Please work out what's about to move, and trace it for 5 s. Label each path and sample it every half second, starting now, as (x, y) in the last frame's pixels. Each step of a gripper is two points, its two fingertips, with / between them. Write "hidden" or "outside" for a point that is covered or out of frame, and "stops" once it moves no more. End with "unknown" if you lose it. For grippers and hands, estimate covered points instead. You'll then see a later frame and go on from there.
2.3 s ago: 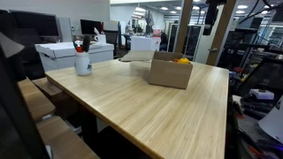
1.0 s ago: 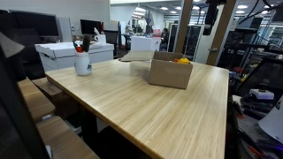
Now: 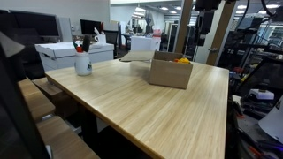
cardboard box: (168, 69) (168, 69) (168, 69) (168, 69) (168, 69) (168, 69) (168, 69) (168, 70) (168, 72) (165, 67) (163, 62)
gripper: (197, 43)/(200, 46) (181, 48)/(185, 51) (180, 57)/(183, 62) (180, 57)/(183, 62) (180, 60)/(184, 67) (182, 65)/(186, 73) (182, 69)/(185, 73) (184, 71)/(185, 72) (186, 71)/(187, 72) (190, 62)/(192, 62) (191, 53)/(193, 52)

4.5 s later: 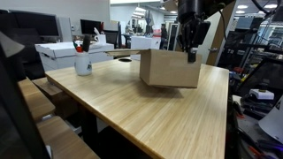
cardboard box: (165, 67) (163, 62) (162, 60) (162, 63) (161, 64) (158, 59) (153, 55) (146, 51) (141, 49) (136, 48) (134, 49)
gripper: (190, 63)/(192, 62) (192, 54)/(194, 52) (190, 55)/(192, 54) (191, 57)/(193, 56) (191, 60)/(193, 59) (190, 58)/(192, 57) (182, 48)/(184, 46) (172, 39)/(174, 36) (167, 35)/(168, 32) (164, 35)/(164, 32) (157, 45)/(158, 44)

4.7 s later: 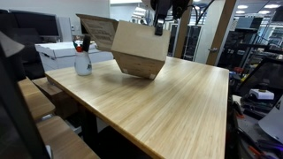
cardboard box: (134, 47) (134, 51) (134, 54) (134, 57) (134, 56) (133, 55) (133, 53) (134, 52) (135, 52) (136, 51) (137, 51)
gripper: (158, 38)/(159, 36) (155, 49)/(155, 48) (152, 55)/(152, 54) (150, 62)/(150, 62) (149, 64)/(149, 65) (146, 62)/(145, 62) (143, 64)/(143, 64) stops

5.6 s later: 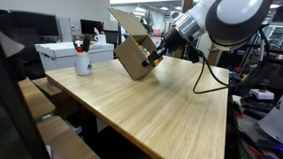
cardboard box: (138, 51) (140, 50) (147, 53) (153, 56) (156, 58) (156, 58) (155, 57) (155, 56) (151, 54) stops
yellow, brown and grey block stack: (155, 62) (156, 64) (170, 70) (184, 77) (191, 80) stops
yellow toy block: hidden hidden hidden (161, 72) (160, 73) (158, 76) (158, 76) (157, 75) (152, 74) stops
gripper: (144, 65)/(143, 66) (145, 67)/(145, 67) (152, 74)/(152, 75) (157, 81)/(155, 84) (158, 82)/(154, 90) (155, 85)/(152, 95) (155, 86)/(152, 95) (154, 85)/(153, 95) (152, 80)/(151, 91) (154, 59)/(154, 70) (168, 42)/(170, 51)

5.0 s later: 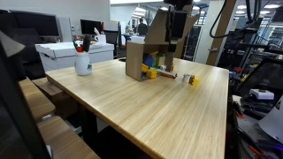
cardboard box: (150, 54) (150, 54) (150, 54) (150, 54) (151, 56) (152, 60) (152, 60) (152, 60) (153, 60) (154, 59) (156, 59)
gripper: (168, 42)/(170, 51) (167, 33)/(168, 37) (165, 18)/(164, 19) (165, 9)/(163, 8) (164, 5)/(162, 3) (163, 2)/outside (152, 23)/(147, 24) (145, 40)/(139, 43) (150, 39)/(142, 42) (153, 42)/(147, 44) (153, 44)/(151, 44)

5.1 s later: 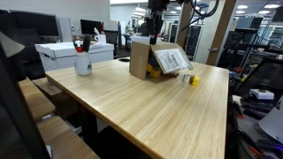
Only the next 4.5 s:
cardboard box: (156, 59) (159, 59) (162, 60) (165, 62) (168, 63) (166, 62) (165, 61) stops
yellow, brown and grey block stack: (191, 80) (191, 80) (194, 80) (197, 81) (201, 82) stops
yellow toy block: (155, 73) (157, 74) hidden hidden hidden hidden hidden (179, 80) stops
large blue block: (153, 61) (156, 62) (160, 67) (163, 74) (167, 80) stops
gripper: (153, 44)/(152, 44) (159, 47)/(159, 47) (167, 54)/(167, 54) (171, 68)/(171, 68) (171, 70)/(169, 72) (164, 63)/(161, 65) (159, 55)/(153, 58) (156, 52)/(150, 57) (153, 56)/(148, 64) (151, 59)/(148, 70)

